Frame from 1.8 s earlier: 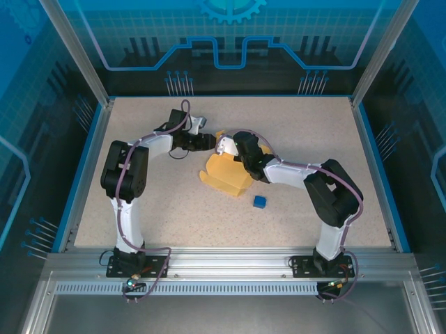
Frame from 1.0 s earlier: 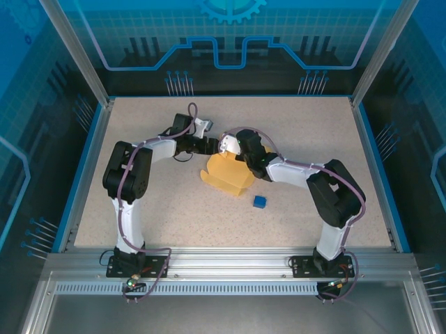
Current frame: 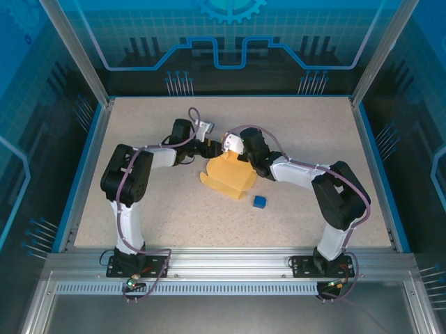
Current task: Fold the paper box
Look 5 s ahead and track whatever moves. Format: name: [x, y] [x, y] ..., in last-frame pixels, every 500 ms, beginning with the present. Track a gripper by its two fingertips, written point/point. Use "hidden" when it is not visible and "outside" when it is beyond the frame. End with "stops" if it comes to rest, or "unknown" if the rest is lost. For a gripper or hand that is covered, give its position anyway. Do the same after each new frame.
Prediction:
robot's left gripper: [217, 145]/[225, 148] [220, 147]/[227, 150] [220, 148]/[227, 152] [220, 149]/[227, 153] [218, 150]/[224, 154] [216, 154]/[222, 157] [218, 156]/[222, 158] [216, 155]/[221, 157] [216, 152]/[223, 155] [214, 151]/[223, 154] [213, 150]/[223, 153]

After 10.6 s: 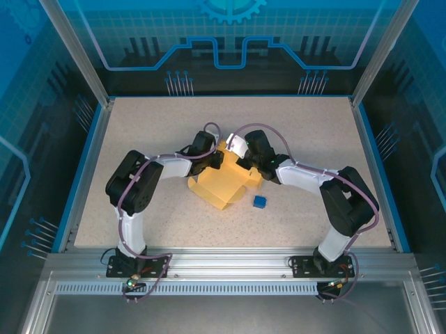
yellow paper box: [226, 175] [227, 173] [229, 172] [225, 172] [217, 171] stops
robot's left gripper: [216, 155]/[219, 156] [214, 154]/[221, 156] [209, 147]/[221, 150] [187, 138]/[201, 137] [196, 141]/[207, 138] [203, 142]/[209, 139] [204, 143]/[209, 141] [197, 140]/[207, 137] [198, 150]/[209, 151] [209, 148]/[216, 149] [213, 149]/[217, 150]
robot's right gripper: [240, 149]/[240, 149] [241, 148]/[241, 148] [244, 146]/[244, 146] [236, 143]/[236, 143] [225, 147]/[225, 147] [224, 146]/[224, 146] [224, 146]/[224, 146] [225, 146]/[225, 146] [233, 145]/[233, 145] stops

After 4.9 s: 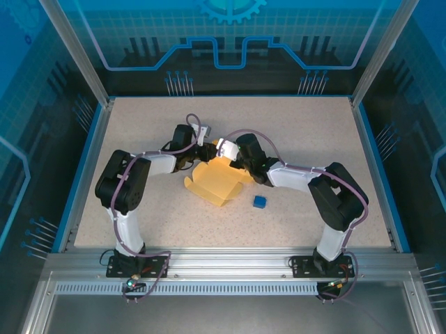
yellow paper box: [220, 172] [220, 169] [218, 164] [216, 161] [215, 162] stops
robot's left gripper: [213, 149]/[217, 150] [213, 149]/[215, 149] [206, 147]/[207, 147] [198, 146]/[199, 146] [197, 148]/[198, 148] stops
robot's right gripper: [233, 147]/[233, 147] [231, 146]/[233, 143] [229, 144]/[235, 135] [226, 129]/[238, 120] [227, 143]/[238, 137] [223, 146]/[233, 141] [224, 151]/[234, 147] [231, 164]/[243, 160] [235, 166]/[247, 163] [231, 163]/[243, 161] [219, 162]/[231, 159]

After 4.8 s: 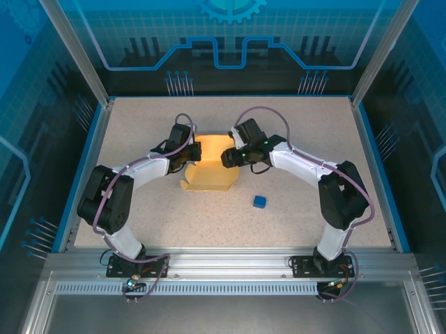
robot's right gripper: [225, 161]/[237, 158] [218, 163]/[229, 159] [223, 161]/[234, 156] [243, 144]/[255, 139] [262, 147]/[273, 145] [248, 153]/[258, 150] [236, 155]/[246, 152] [232, 155]/[241, 152] [228, 155]/[237, 153] [226, 154]/[237, 151] [235, 152]/[241, 150]

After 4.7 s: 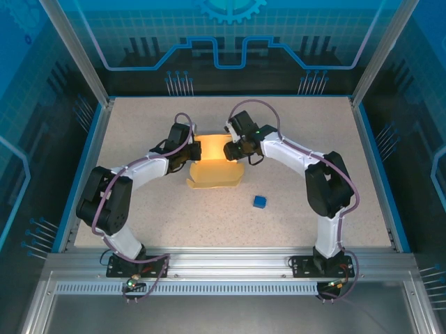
yellow paper box: [215, 161] [217, 161] [220, 161] [223, 161] [224, 161] [219, 161] [219, 161] [222, 161] [222, 161] [215, 162] [210, 163]
robot's left gripper: [196, 148]/[197, 148] [198, 148]/[199, 148] [198, 148]/[199, 149] [199, 149]/[200, 149] [201, 150]/[201, 150] [200, 149]/[201, 149] [199, 149]/[200, 149] [200, 149]/[201, 149] [200, 149]/[201, 149] [198, 151]/[199, 151] [191, 157]/[192, 157]
robot's right gripper: [229, 154]/[237, 151] [236, 154]/[241, 151] [238, 152]/[241, 151] [241, 151]/[244, 150] [242, 151]/[245, 149] [236, 150]/[246, 145] [237, 144]/[245, 142] [240, 144]/[244, 142] [240, 144]/[245, 141] [225, 146]/[239, 139] [229, 145]/[243, 138]

